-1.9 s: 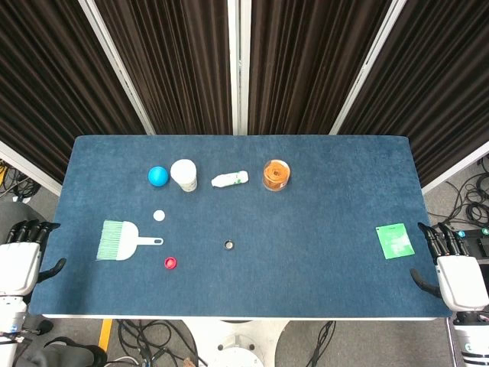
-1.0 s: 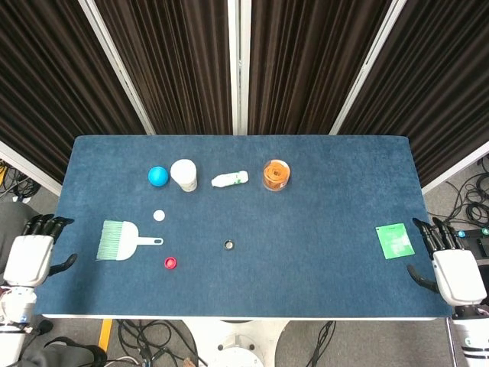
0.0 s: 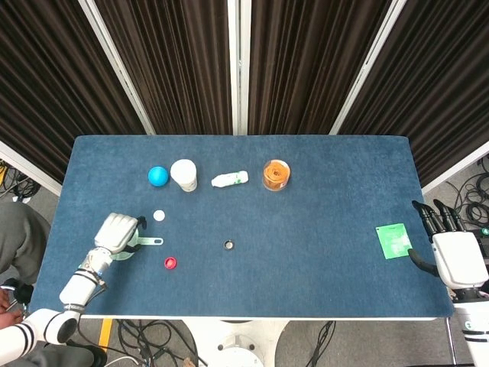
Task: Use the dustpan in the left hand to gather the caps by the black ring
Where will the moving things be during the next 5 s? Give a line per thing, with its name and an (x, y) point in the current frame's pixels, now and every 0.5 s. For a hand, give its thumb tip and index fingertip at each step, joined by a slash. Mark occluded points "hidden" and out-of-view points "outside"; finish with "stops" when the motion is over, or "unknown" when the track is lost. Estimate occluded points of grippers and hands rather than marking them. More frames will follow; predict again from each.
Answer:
mint green hand brush: (125, 241) (125, 241) (125, 241) (123, 241) (123, 241) (129, 235) (134, 212) (151, 210) (178, 222) (200, 235) (217, 241)
left robot hand: (139, 245)/(145, 226) (142, 249)/(147, 232) (147, 247)/(151, 232) (145, 246)/(148, 233) (144, 246)/(148, 233) (147, 239)/(149, 226) (147, 212)/(146, 199) (165, 209)/(165, 196) (193, 224)/(196, 210) (217, 238)/(220, 223) (235, 243)/(239, 229)
right robot hand: (410, 251)/(413, 202) (410, 252)/(413, 204) (411, 253)/(415, 205) (412, 253)/(416, 206) (413, 254)/(417, 206) (415, 256)/(420, 208) (417, 259)/(424, 210) (416, 262)/(421, 213) (416, 264)/(420, 215) (418, 265)/(423, 215) (420, 265)/(426, 215)

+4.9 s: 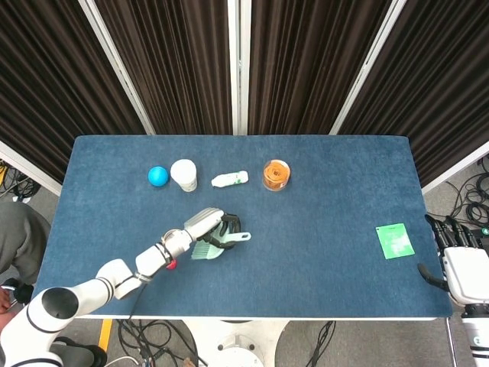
mint green hand brush: (215, 242) (225, 238) (188, 237) (161, 240) (173, 258) (195, 255) (218, 246) (185, 249) (178, 246) (190, 246) (209, 241)
red bottle cap: (170, 263) hidden hidden (170, 263) hidden hidden hidden hidden (181, 260) hidden hidden
left robot hand: (233, 245)/(237, 230) (241, 239)/(245, 225) (203, 236)/(204, 221) (176, 237)/(174, 222) (189, 253)/(186, 239) (213, 250)/(209, 236) (235, 244)/(232, 229) (201, 247)/(199, 232) (190, 242)/(186, 228) (203, 241)/(199, 228) (223, 236)/(219, 223)
right robot hand: (420, 265)/(426, 216) (421, 265)/(427, 215) (416, 259)/(419, 210) (412, 255)/(414, 206) (414, 255)/(416, 206) (416, 256)/(419, 207) (418, 257)/(422, 207) (410, 255)/(412, 206) (413, 257)/(415, 208) (414, 258)/(416, 209) (420, 259)/(423, 209)

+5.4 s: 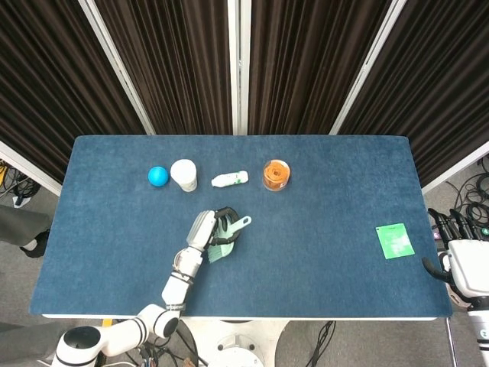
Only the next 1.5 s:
mint green hand brush: (225, 237) (197, 224) (159, 224) (155, 236)
left robot hand: (238, 232)/(235, 219) (211, 223)/(209, 208) (177, 226)/(180, 207) (176, 237)/(184, 213)

